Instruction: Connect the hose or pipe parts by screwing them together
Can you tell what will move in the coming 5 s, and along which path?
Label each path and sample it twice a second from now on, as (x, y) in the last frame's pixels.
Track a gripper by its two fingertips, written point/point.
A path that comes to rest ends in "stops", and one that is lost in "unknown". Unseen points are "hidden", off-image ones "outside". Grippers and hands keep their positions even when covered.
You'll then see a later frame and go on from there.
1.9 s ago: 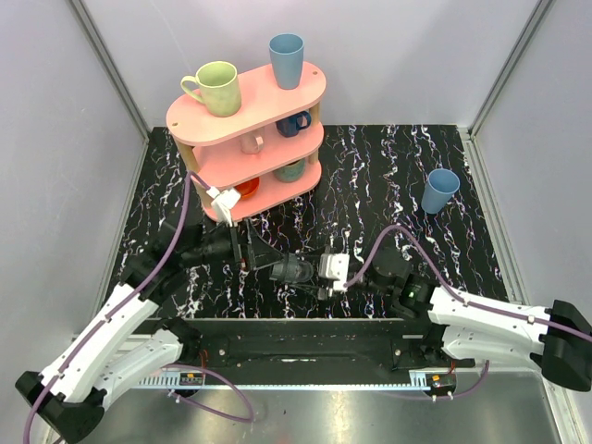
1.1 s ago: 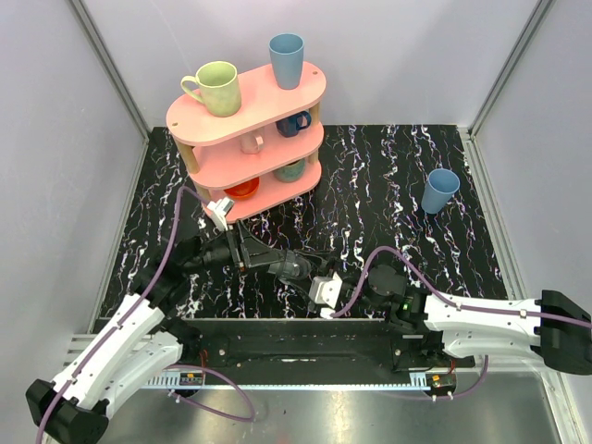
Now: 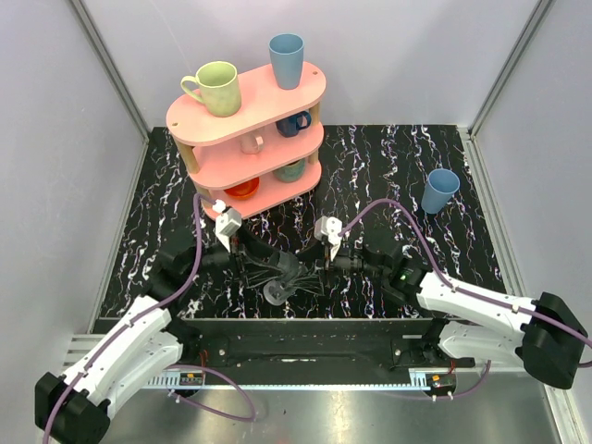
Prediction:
grey pipe fitting with clear tube: (283, 278) (288, 263) (285, 262) (283, 263) (280, 272) (276, 280) (282, 267) (281, 263) (279, 264) (276, 268) (275, 276)
left gripper: (280, 273)/(286, 257) (273, 256)/(275, 248) (276, 245)/(279, 239) (275, 250)/(277, 244) (276, 259)/(278, 251) (273, 266)/(273, 244) (271, 255)/(272, 244) (270, 255)/(273, 248) (268, 259)/(270, 251) (270, 263)/(273, 252) (273, 270)/(279, 255)
right gripper: (288, 286)/(294, 255) (293, 274)/(297, 245) (288, 273)/(298, 246) (285, 274)/(295, 248) (284, 280)/(290, 254) (282, 285)/(286, 254) (286, 277)/(292, 248) (281, 274)/(290, 249) (278, 275)/(288, 250) (280, 277)/(286, 250) (281, 282)/(287, 253)

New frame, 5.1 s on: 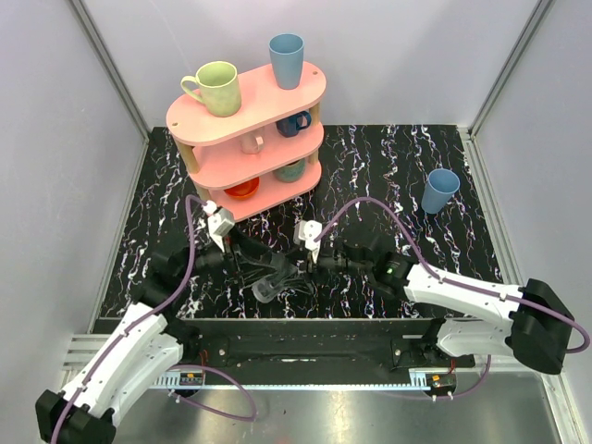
grey pipe fitting with clear tube: (275, 278) (277, 264) (275, 260) (275, 257) (273, 262) (271, 274) (274, 276) (278, 255) (276, 251) (274, 256) (275, 261)
left gripper: (274, 272)/(280, 256) (266, 253)/(268, 245) (267, 249)/(269, 242) (267, 249)/(269, 243) (266, 257)/(269, 248) (267, 269)/(269, 251) (271, 266)/(265, 245) (268, 248)/(270, 242) (264, 245)/(266, 238) (263, 249)/(265, 243) (266, 253)/(268, 245)
right gripper: (281, 284)/(288, 253) (282, 276)/(288, 249) (277, 273)/(287, 248) (275, 269)/(287, 246) (276, 272)/(285, 248) (279, 282)/(284, 255) (280, 284)/(286, 256) (280, 268)/(291, 243) (275, 265)/(287, 241) (274, 268)/(285, 244) (276, 270)/(287, 246)

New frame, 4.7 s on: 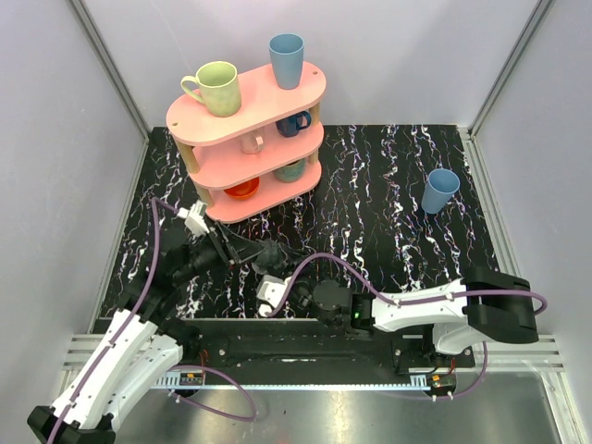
grey pipe fitting with clear tube: (273, 258) (276, 262) (278, 273) (282, 270) (283, 256) (278, 253) (276, 257) (274, 269) (275, 279) (276, 275) (273, 261)
left gripper: (262, 252)/(265, 245) (269, 255)/(271, 245) (275, 263)/(273, 248) (272, 262)/(271, 249) (264, 247)/(267, 240) (262, 244)/(265, 237) (264, 247)/(266, 241) (268, 257)/(270, 249) (273, 263)/(270, 248) (270, 255)/(265, 241) (260, 245)/(263, 239)
right gripper: (274, 269)/(285, 246) (278, 271)/(288, 247) (283, 280)/(290, 252) (288, 280)/(294, 251) (284, 269)/(294, 243) (276, 266)/(289, 243) (275, 269)/(287, 245) (277, 277)/(285, 251) (281, 284)/(286, 254) (283, 281)/(288, 252) (276, 272)/(286, 247)

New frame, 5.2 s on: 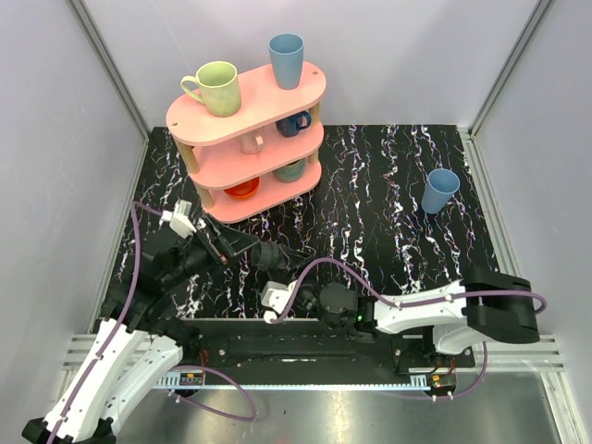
grey pipe fitting with clear tube: (273, 258) (272, 256) (273, 261) (274, 274) (273, 283) (277, 264) (274, 255) (270, 257) (268, 264) (269, 278) (283, 277)
left gripper: (257, 244)/(260, 238) (259, 249)/(262, 242) (263, 252)/(265, 245) (270, 264)/(273, 254) (275, 271)/(279, 258) (274, 256)/(275, 248) (264, 248)/(266, 242) (262, 250)/(265, 243) (263, 256)/(266, 247) (269, 267)/(272, 254) (271, 265)/(262, 244)
right gripper: (273, 270)/(285, 247) (269, 269)/(282, 246) (272, 273)/(284, 248) (279, 281)/(286, 253) (284, 285)/(290, 257) (284, 274)/(292, 247) (275, 268)/(287, 244) (271, 269)/(283, 246) (270, 274)/(281, 251) (274, 282)/(280, 256) (290, 279)/(295, 254)

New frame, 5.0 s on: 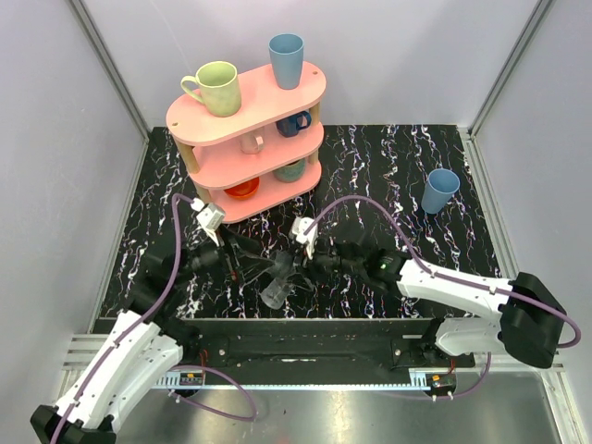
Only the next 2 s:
grey pipe fitting with clear tube: (280, 279) (318, 244) (328, 235) (337, 241) (337, 241)
left gripper: (273, 265)/(263, 243) (238, 277)/(257, 250) (238, 279)/(258, 251) (238, 280)/(259, 253) (224, 274)/(241, 241)
right gripper: (288, 281)/(293, 256) (328, 250)/(324, 224) (339, 238)/(335, 216) (346, 240)/(341, 220) (359, 231)/(349, 216)

